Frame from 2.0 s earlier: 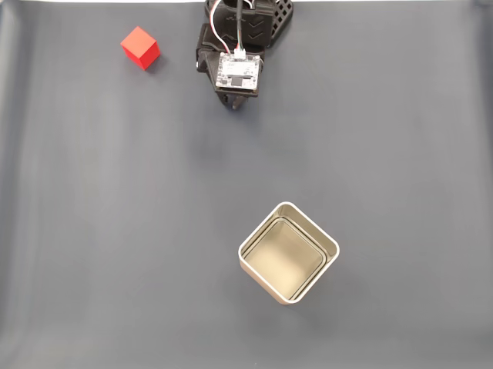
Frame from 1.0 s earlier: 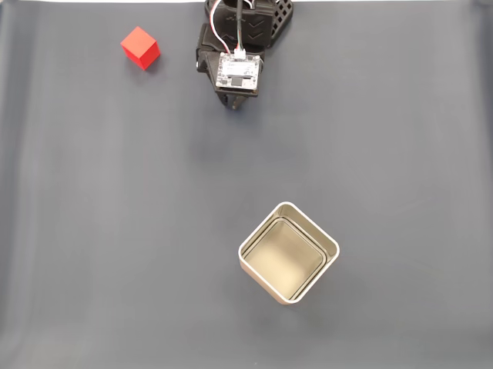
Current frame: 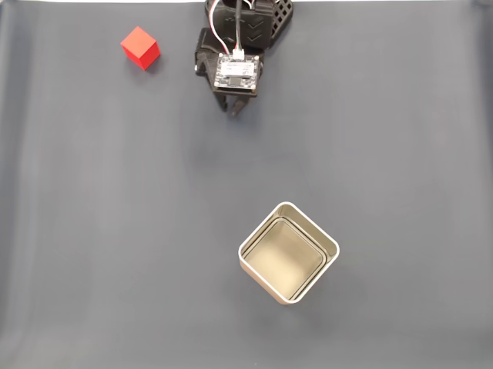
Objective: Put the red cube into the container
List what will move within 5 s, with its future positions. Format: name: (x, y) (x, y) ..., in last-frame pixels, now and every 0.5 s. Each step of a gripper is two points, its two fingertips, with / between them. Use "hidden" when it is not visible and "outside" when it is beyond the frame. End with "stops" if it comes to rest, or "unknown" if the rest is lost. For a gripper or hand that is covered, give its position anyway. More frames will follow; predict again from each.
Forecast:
black robot gripper: (225, 111)/(233, 115) (194, 102)/(203, 107) (163, 92)/(173, 99) (136, 54)/(145, 62) (129, 28)/(141, 42) (128, 22)/(156, 49) (124, 26)/(177, 65) (128, 33)/(181, 73) (129, 37)/(175, 75) (129, 37)/(163, 72) (129, 38)/(151, 69)

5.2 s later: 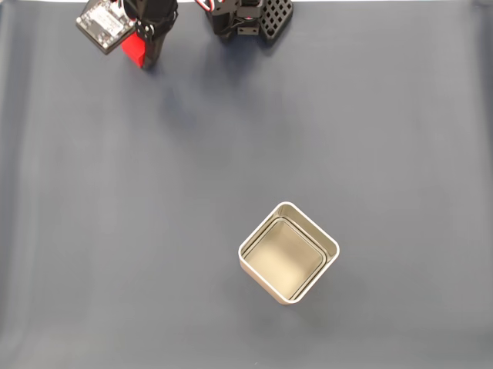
red cube: (139, 47) (184, 114) (229, 182) (260, 224) (279, 244) (283, 246) (305, 254) (290, 265) stops
black robot gripper: (129, 38)/(146, 68) (170, 115)/(197, 134) (210, 192)/(248, 200) (240, 237)/(283, 239) (260, 256)/(302, 256) (261, 257)/(308, 255) (268, 258)/(336, 253) (268, 258)/(359, 235) (263, 254)/(330, 237) (247, 210)/(270, 206) (228, 131)/(241, 133)

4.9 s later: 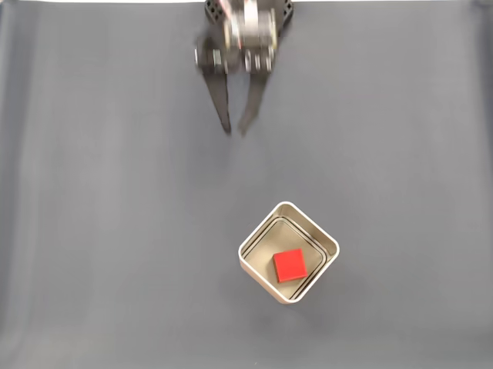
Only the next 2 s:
black robot gripper: (229, 134)/(243, 135) (225, 118)/(233, 122) (228, 107)/(235, 111) stops

